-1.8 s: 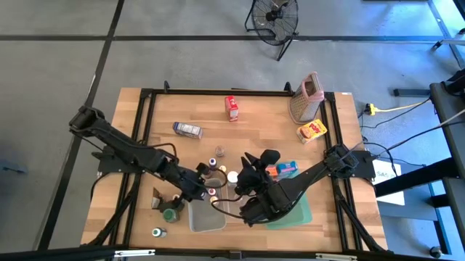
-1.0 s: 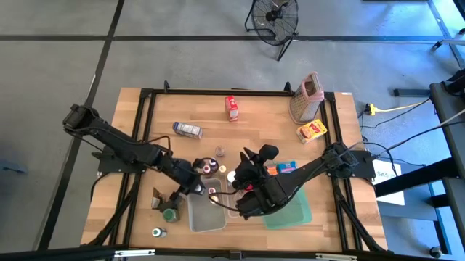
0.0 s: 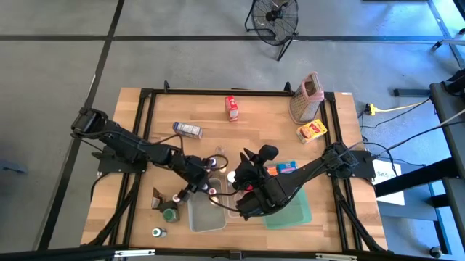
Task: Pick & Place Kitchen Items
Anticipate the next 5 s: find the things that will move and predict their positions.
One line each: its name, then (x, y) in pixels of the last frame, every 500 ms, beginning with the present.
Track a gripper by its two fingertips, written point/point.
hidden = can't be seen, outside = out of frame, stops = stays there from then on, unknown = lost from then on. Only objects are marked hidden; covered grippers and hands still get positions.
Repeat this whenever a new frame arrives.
robot's left gripper: (211, 189)/(208, 194) (212, 188)/(208, 194) (213, 187)/(208, 195) (214, 184)/(207, 194) (207, 168)/(202, 180) (194, 149)/(193, 161) (185, 144)/(186, 155) (185, 145)/(186, 155) (185, 147)/(186, 157) (185, 150)/(185, 160) (185, 151)/(184, 161)
robot's right gripper: (242, 152)/(245, 148) (242, 152)/(245, 148) (242, 152)/(245, 148) (242, 153)/(246, 149) (239, 152)/(247, 141) (240, 110)/(250, 100) (226, 97)/(236, 89) (225, 103)/(234, 95) (225, 102)/(238, 92) (225, 105)/(237, 96) (225, 110)/(237, 102)

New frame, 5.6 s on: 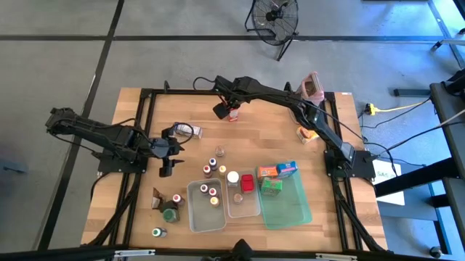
red and white carton: (232, 109) (232, 108) (230, 113) (237, 137) (261, 162) (284, 171) (299, 175) (299, 184) (293, 186) (289, 183) (287, 180)
robot's right gripper: (226, 109)/(235, 103) (229, 106)/(232, 103) (228, 107)/(231, 103) (241, 143)/(242, 137) (263, 171)/(263, 165) (298, 168)/(299, 162) (311, 184)/(311, 178) (307, 187)/(307, 182) (298, 187)/(298, 182) (293, 185)/(293, 180) (291, 183)/(291, 178)

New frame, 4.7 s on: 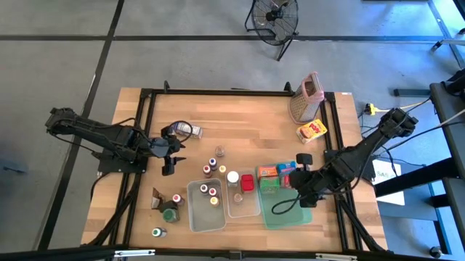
robot's right gripper: (292, 184)/(291, 179) (290, 182)/(290, 177) (289, 182)/(289, 174) stops

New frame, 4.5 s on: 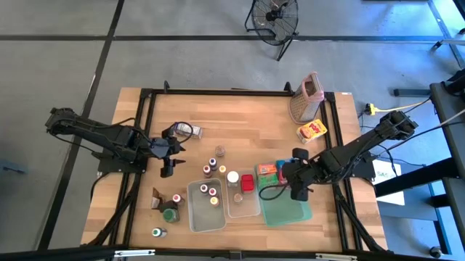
robot's left gripper: (186, 151)/(186, 161) (186, 151)/(186, 161) (186, 151)/(186, 161) (186, 151)/(186, 161) (186, 151)/(186, 161) (178, 173)/(173, 183) (179, 187)/(173, 197) (181, 191)/(175, 201) stops
robot's right gripper: (288, 181)/(288, 172) (287, 181)/(288, 171) (287, 181)/(288, 170) (288, 179)/(289, 169) (288, 178)/(287, 166) (283, 179)/(283, 167) (278, 183)/(277, 171) (276, 184)/(275, 172) stops

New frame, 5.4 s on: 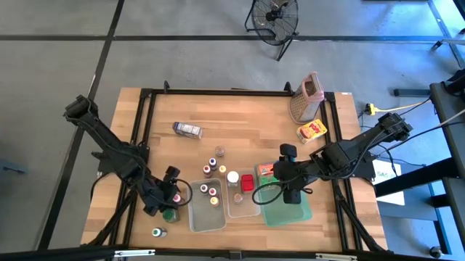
small bottle with red and white cap: (178, 199) (178, 199) (178, 199) (178, 199) (178, 199) (181, 198) (186, 196) (191, 193) (198, 191) stops
robot's left gripper: (181, 193)/(175, 203) (180, 195)/(174, 205) (182, 198)/(175, 207) (183, 198)/(176, 207) (181, 200)/(178, 205) (183, 198)/(179, 203) (180, 190)/(177, 196) (188, 199)/(183, 204) (202, 190)/(198, 195) stops
robot's right gripper: (272, 183)/(272, 171) (272, 183)/(272, 171) (271, 181)/(271, 169) (270, 179)/(270, 167) (270, 179)/(270, 167) (271, 179)/(271, 167) (271, 179)/(271, 167) (269, 179)/(268, 167) (265, 181)/(264, 169) stops

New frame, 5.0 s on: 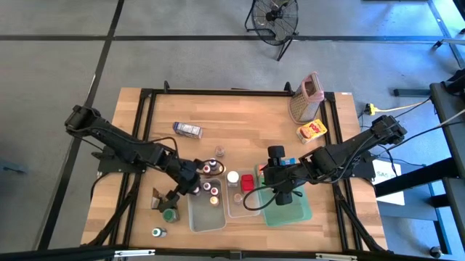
robot's left gripper: (201, 189)/(197, 195) (204, 189)/(198, 196) (205, 183)/(198, 192) (187, 169)/(183, 179) (163, 178)/(168, 184) (153, 183)/(159, 186) (150, 189)/(156, 192) stops

